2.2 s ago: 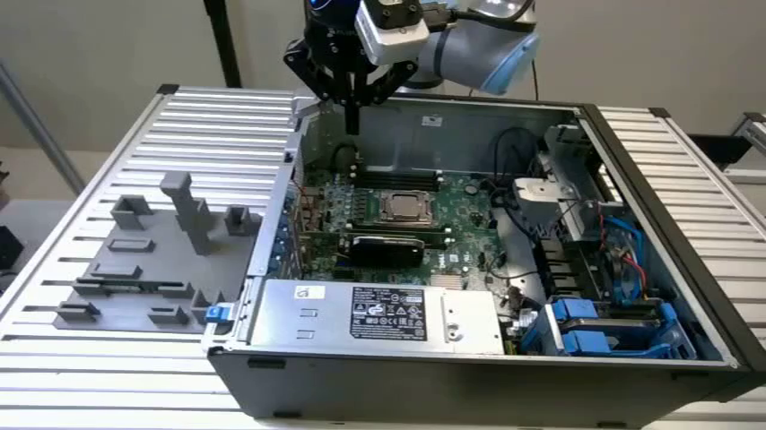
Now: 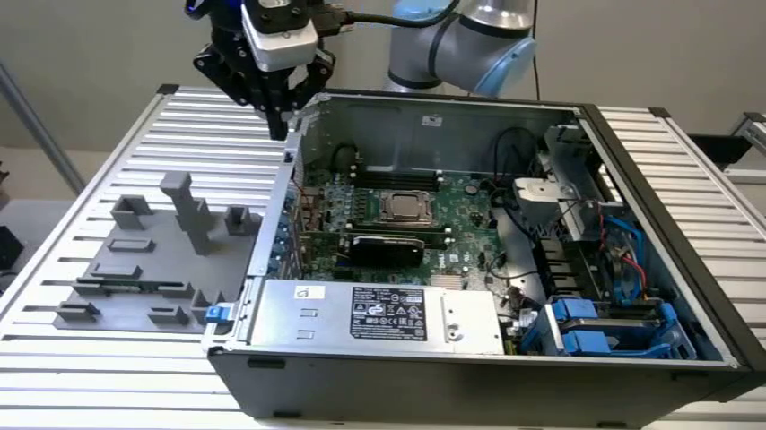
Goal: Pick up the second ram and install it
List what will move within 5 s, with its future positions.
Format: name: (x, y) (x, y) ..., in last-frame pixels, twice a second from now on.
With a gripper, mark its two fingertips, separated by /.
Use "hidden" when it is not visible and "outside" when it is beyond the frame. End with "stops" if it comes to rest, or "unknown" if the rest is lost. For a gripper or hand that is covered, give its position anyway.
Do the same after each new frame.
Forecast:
gripper: (284, 135)/(284, 135) (262, 137)/(262, 137) (240, 139)/(240, 139) (217, 141)/(217, 141) (194, 143)/(194, 143) (171, 146)/(171, 146) (148, 149)/(148, 149) (126, 152)/(126, 152) (105, 157)/(105, 157) (96, 163)/(96, 163) (92, 170)/(92, 170)

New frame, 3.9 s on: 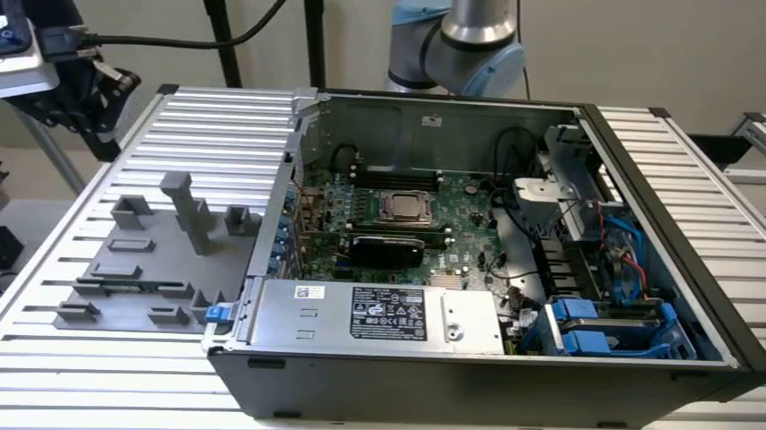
gripper: (109, 156)/(109, 156) (97, 162)/(97, 162) (93, 169)/(93, 169) (92, 171)/(92, 171) (92, 171)/(92, 171) (92, 171)/(92, 171) (92, 171)/(92, 171) (93, 173)/(93, 173) (93, 175)/(93, 175) stops

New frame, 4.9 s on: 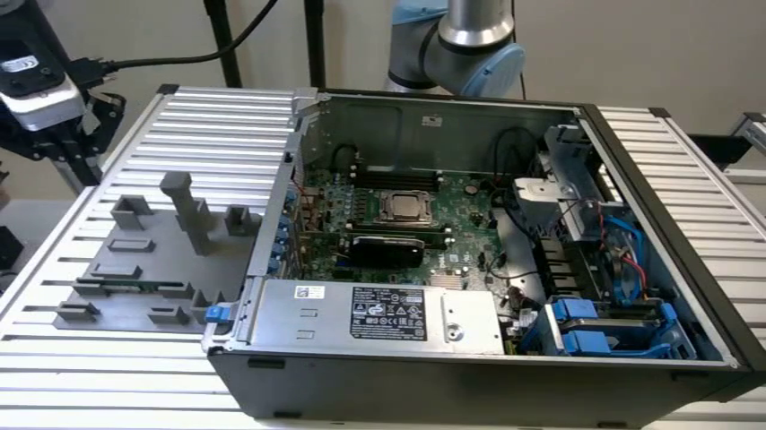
gripper: (95, 180)/(95, 180) (96, 182)/(96, 182) (97, 185)/(97, 185) (98, 187)/(98, 187) (98, 190)/(98, 190) (99, 193)/(99, 193) (100, 195)/(100, 195) (101, 198)/(101, 198) (101, 199)/(101, 199) (101, 201)/(101, 201) (103, 206)/(103, 206)

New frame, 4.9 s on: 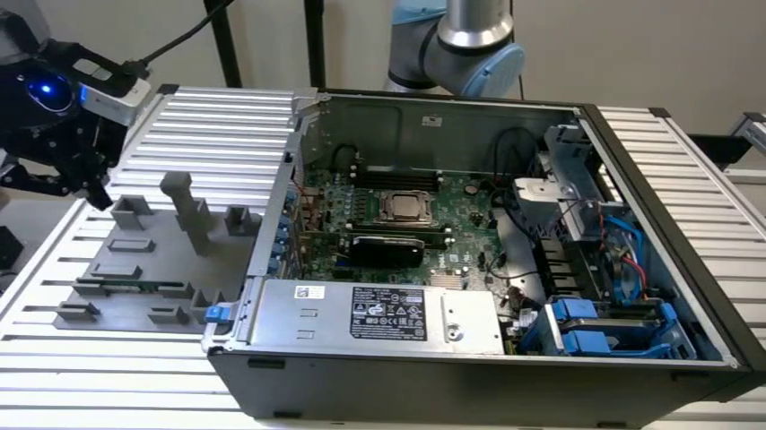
gripper: (103, 205)/(103, 205) (109, 211)/(109, 211) (115, 217)/(115, 217) (116, 220)/(116, 220) (118, 223)/(118, 223) (120, 226)/(120, 226) (120, 230)/(120, 230) (120, 236)/(120, 236) (117, 245)/(117, 245) (116, 251)/(116, 251) (128, 221)/(96, 279)

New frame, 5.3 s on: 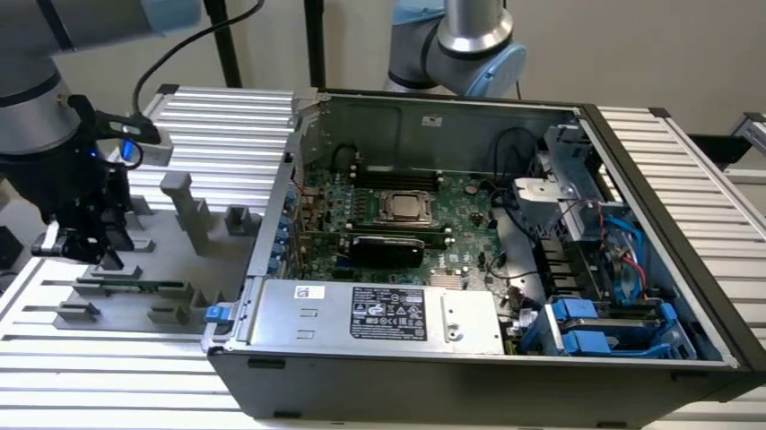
gripper: (130, 224)/(98, 282) (132, 229)/(102, 286) (134, 233)/(104, 291) (136, 238)/(107, 295) (139, 242)/(110, 300) (141, 247)/(113, 304) (144, 251)/(116, 308) stops

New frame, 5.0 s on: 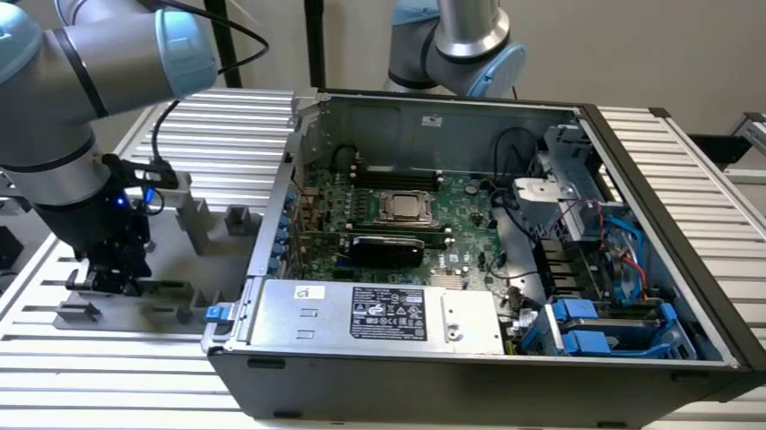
green RAM stick: (130, 287) (130, 287) (130, 286) (132, 284) (132, 284) (132, 284) (132, 284) (132, 283) (129, 279) (127, 274) (124, 270)
gripper: (147, 253)/(119, 309) (137, 285)/(137, 285) (137, 285)/(137, 285) (137, 285)/(137, 285) (138, 285)/(138, 285) (138, 285)/(138, 285) (138, 285)/(138, 285) (137, 284)/(137, 284) (136, 283)/(136, 283) (133, 279)/(133, 279) (129, 272)/(129, 272)

